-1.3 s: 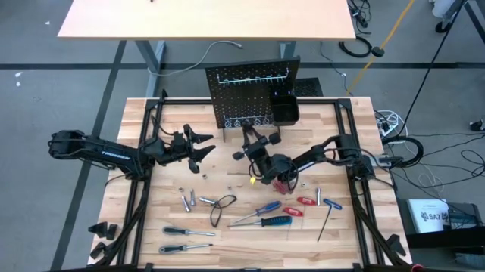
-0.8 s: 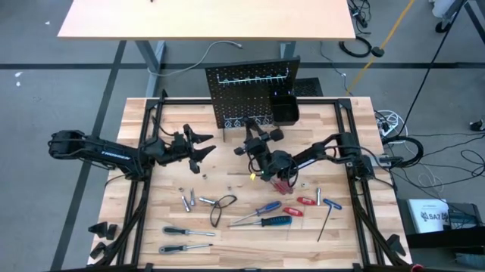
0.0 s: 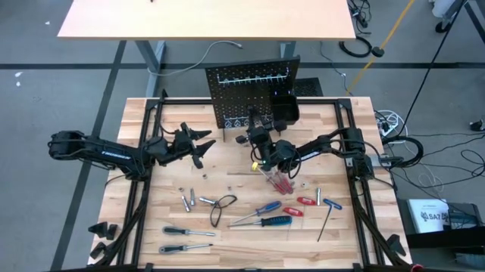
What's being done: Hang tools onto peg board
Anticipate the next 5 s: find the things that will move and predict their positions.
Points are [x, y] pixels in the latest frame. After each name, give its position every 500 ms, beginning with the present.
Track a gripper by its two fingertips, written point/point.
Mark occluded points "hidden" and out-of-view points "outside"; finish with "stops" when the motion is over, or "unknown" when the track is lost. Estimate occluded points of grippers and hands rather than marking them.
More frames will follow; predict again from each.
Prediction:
black-handled screwdriver: [252, 113] [255, 111] [258, 110] [261, 108] [259, 103] [258, 101] [258, 103] [258, 103] [258, 103] [258, 105] [260, 107]
robot's right gripper: [252, 112]/[257, 110] [252, 110]/[257, 109] [256, 109]/[261, 107] [258, 107]/[263, 106] [257, 102]/[263, 100] [257, 101]/[262, 99] [257, 102]/[262, 100] [259, 103]/[264, 102] [259, 104]/[264, 103] [257, 105]/[261, 103] [257, 109]/[262, 106]

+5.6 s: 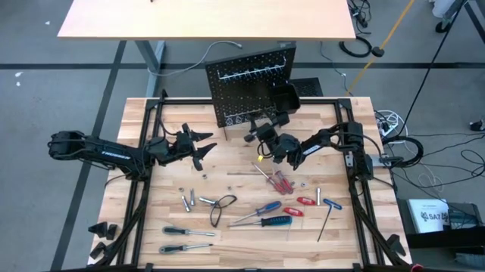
robot's right gripper: [251, 113]/[262, 107] [255, 111]/[265, 106] [258, 110]/[263, 108] [259, 109]/[264, 107] [259, 109]/[264, 107] [260, 108]/[265, 107] [264, 108]/[269, 107] [267, 105]/[272, 105] stops

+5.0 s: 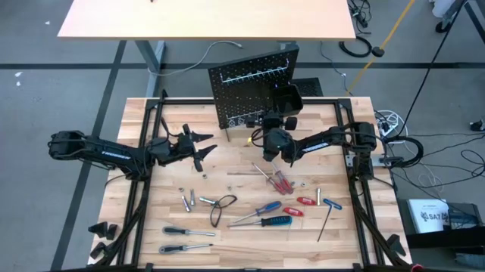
robot's left gripper: [214, 136]/[217, 145] [214, 136]/[217, 146] [214, 136]/[217, 146] [214, 136]/[217, 146] [214, 136]/[217, 146] [214, 138]/[217, 147] [210, 128]/[215, 136] [216, 124]/[218, 132] [223, 115]/[225, 123] [216, 102]/[219, 109] [217, 115]/[219, 121]
robot's right gripper: [268, 103]/[273, 103] [264, 105]/[270, 105] [259, 106]/[273, 105] [256, 116]/[269, 114] [251, 143]/[263, 136] [287, 161]/[297, 151] [296, 163]/[305, 154] [298, 152]/[307, 144] stops

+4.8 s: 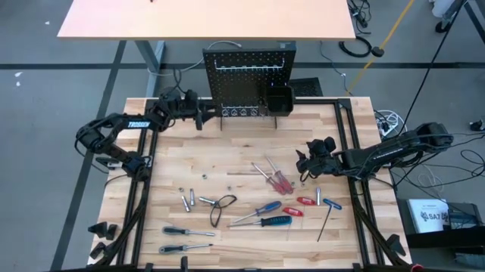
robot's left gripper: [218, 109]/[219, 115] [220, 139]/[222, 146] [223, 172]/[225, 181] [229, 173]/[231, 182] [229, 175]/[231, 184] [231, 177]/[232, 186] [234, 181]/[234, 191] [229, 168]/[229, 180] stops
robot's right gripper: [296, 150]/[306, 143] [296, 151]/[305, 145] [280, 164]/[286, 155] [278, 167]/[284, 158] [267, 170]/[272, 160] [260, 182]/[263, 169] [257, 186]/[260, 173] [257, 186]/[260, 173] [278, 179]/[285, 169] [280, 178]/[289, 169] [280, 182]/[288, 174]

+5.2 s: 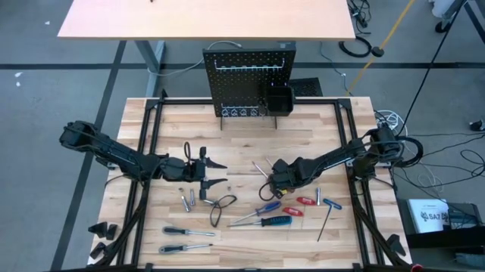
translucent red-handled screwdriver: [281, 177] [279, 177] [278, 177] [278, 172] [254, 168] [238, 166] [238, 169] [238, 170] [242, 167] stops
robot's left gripper: [227, 168]/[227, 179] [227, 168]/[227, 179] [227, 168]/[227, 179] [227, 168]/[227, 179] [227, 167]/[228, 178] [228, 168]/[227, 180] [227, 162]/[225, 174] [241, 169]/[238, 181] [227, 159]/[229, 170] [228, 170]/[228, 177] [241, 163]/[240, 166]
robot's right gripper: [280, 183]/[288, 175] [282, 181]/[286, 177] [281, 180]/[285, 176] [278, 171]/[281, 167] [251, 175]/[253, 169] [239, 176]/[240, 169] [237, 178]/[237, 171] [238, 178]/[237, 171] [242, 178]/[242, 172] [250, 170]/[252, 165] [250, 177]/[252, 172]

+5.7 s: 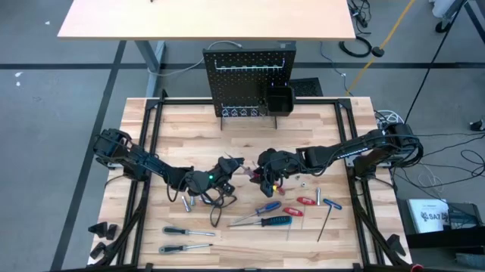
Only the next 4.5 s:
translucent red-handled screwdriver: [244, 168] [242, 168] [238, 167] [234, 166] [234, 175] [235, 177] [237, 168] [239, 163] [242, 159] [244, 155]
robot's left gripper: [244, 159]/[243, 162] [241, 160]/[241, 160] [237, 161]/[237, 162] [232, 170]/[232, 171] [237, 182]/[237, 182] [240, 179]/[240, 180] [241, 173]/[241, 173] [241, 171]/[241, 172] [241, 162]/[241, 170] [224, 148]/[226, 155]
robot's right gripper: [250, 180]/[252, 174] [248, 181]/[250, 172] [257, 174]/[260, 162] [260, 179]/[262, 166] [240, 190]/[240, 176] [239, 188]/[239, 173] [233, 177]/[235, 162] [234, 170]/[235, 165] [237, 161]/[239, 157] [245, 156]/[247, 152]

